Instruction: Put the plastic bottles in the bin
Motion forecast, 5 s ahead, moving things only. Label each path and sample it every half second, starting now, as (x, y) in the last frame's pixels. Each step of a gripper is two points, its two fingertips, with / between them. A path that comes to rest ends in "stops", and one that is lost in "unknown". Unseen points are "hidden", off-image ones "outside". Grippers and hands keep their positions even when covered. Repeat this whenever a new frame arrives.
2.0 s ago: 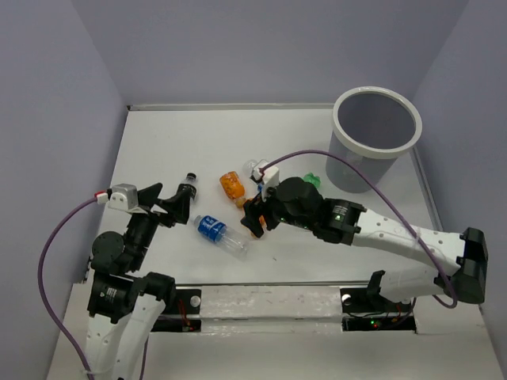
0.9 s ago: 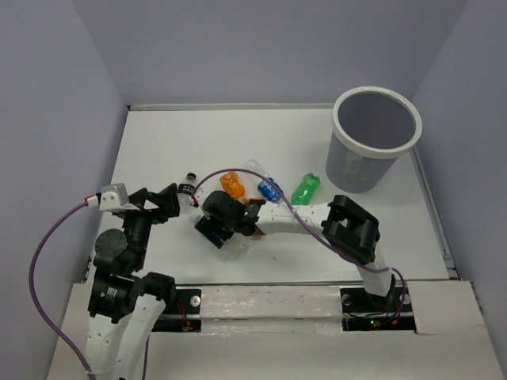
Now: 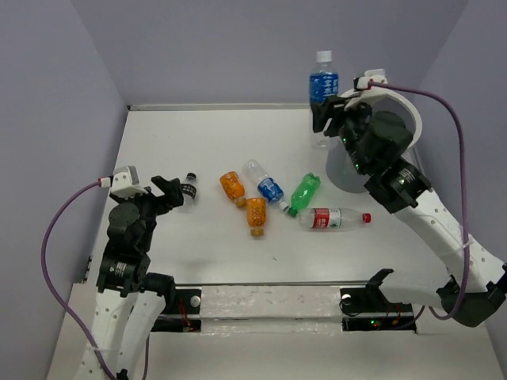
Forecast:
clear bottle with blue label and white cap: (323, 100) (391, 68) (364, 137) (359, 151) stops
small clear bottle with black label and cap: (187, 192) (187, 192) (187, 192) (187, 192) (197, 176) (250, 107) (337, 74) (371, 83) hidden hidden hidden
robot's left gripper: (151, 186)/(178, 179) (160, 188)/(186, 180) (167, 194)/(193, 187) (175, 189)/(200, 185) (180, 192)/(194, 190) (237, 111)/(254, 112) (340, 88)/(357, 91) (354, 88)/(380, 92) (322, 60)/(354, 68) (201, 138)/(230, 135) (196, 196)/(222, 190)
robot's right gripper: (310, 101)/(331, 97) (384, 65)/(405, 67) (376, 89)/(408, 96) (335, 136)/(358, 133) (321, 165)/(341, 158) (349, 170)/(373, 165) (396, 175)/(422, 164) (381, 181)/(406, 169) (332, 177)/(354, 168) (277, 204)/(296, 197) (255, 210)/(277, 208)

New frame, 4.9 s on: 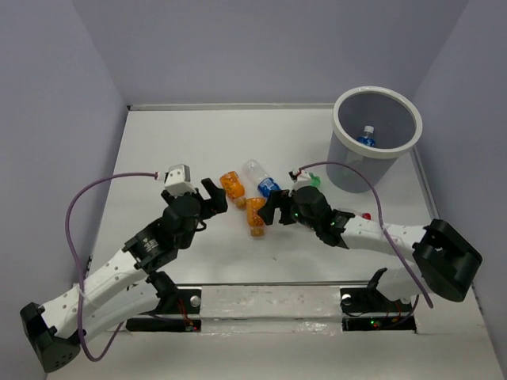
small orange bottle: (256, 215) (256, 215) (252, 216) (255, 209) (259, 201) (339, 127) (383, 114) hidden hidden hidden hidden
small orange bottle: (233, 188) (234, 188) (232, 189) (230, 192) (228, 194) (230, 198) (233, 201) (232, 199) (230, 195) stops
clear bottle with blue label and white cap: (265, 184) (265, 184) (265, 184) (265, 184) (265, 184) (265, 184) (265, 184) (265, 184) (266, 184) (269, 184) (269, 170)
robot's left gripper: (197, 196)/(223, 190) (202, 200)/(228, 193) (204, 197)/(228, 188) (207, 193)/(231, 185) (206, 181)/(231, 178) (213, 179)/(238, 179) (220, 183)/(244, 187) (224, 183)/(248, 186) (212, 180)/(238, 178) (207, 186)/(233, 183) (210, 188)/(236, 187)
robot's right gripper: (258, 210)/(279, 207) (248, 208)/(269, 207) (247, 209)/(260, 209) (242, 211)/(260, 211) (240, 212)/(255, 209) (317, 119)/(337, 120) (382, 76)/(407, 83) (323, 104)/(350, 101) (266, 171)/(287, 162) (254, 186)/(275, 176) (259, 179)/(274, 173)

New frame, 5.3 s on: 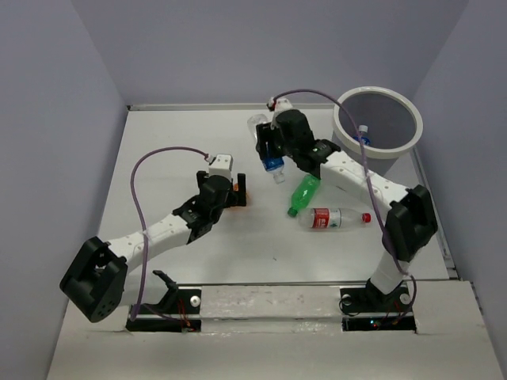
small orange bottle: (234, 196) (235, 198) (235, 200) (234, 202) (253, 182) (313, 124) (345, 113) (352, 136) hidden hidden hidden
clear bottle with blue label and white cap: (267, 147) (345, 85) (377, 113) (380, 138) (383, 146) (383, 149) stops
robot's left gripper: (217, 186)/(243, 189) (218, 187)/(243, 192) (222, 187)/(247, 193) (224, 189)/(247, 194) (241, 182)/(257, 186) (303, 93)/(321, 99) (366, 81)/(383, 87) (362, 84)/(387, 93) (298, 86)/(328, 97) (279, 180)/(302, 189) (294, 174)/(316, 184)
robot's right gripper: (258, 146)/(275, 141) (375, 57)/(398, 60) (366, 93)/(395, 98) (366, 81)/(397, 87) (342, 122)/(367, 123) (333, 181)/(350, 176) (321, 209)/(335, 206) (320, 214)/(334, 210) (322, 208)/(338, 204) (326, 201)/(344, 199) (326, 202)/(344, 201)

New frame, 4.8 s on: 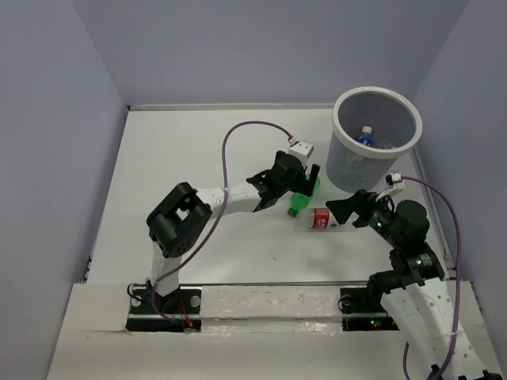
green bottle: (304, 193) (298, 196) (288, 189) (292, 156) (320, 121) (360, 92) (363, 132) (359, 138) stops
clear bottle with red label and cap: (334, 218) (334, 218) (334, 218) (333, 219) (330, 222) (324, 230) (320, 230) (330, 202) (361, 136) (386, 96) hidden
robot's left gripper: (292, 172)/(315, 182) (295, 184)/(309, 191) (286, 179)/(301, 186) (288, 134)/(306, 141) (317, 94)/(335, 102) (357, 74)/(375, 81) (359, 75)/(385, 84) (327, 59)/(359, 70) (236, 135)/(262, 138) (228, 191)/(250, 197) (228, 195)/(251, 200)
robot's right gripper: (325, 202)/(343, 201) (331, 199)/(351, 202) (343, 203)/(363, 216) (343, 207)/(362, 224) (338, 206)/(353, 220) (335, 208)/(343, 215) (329, 206)/(337, 211) (336, 176)/(344, 180) (375, 106)/(387, 111) (412, 55)/(429, 61) (389, 66)/(425, 76)

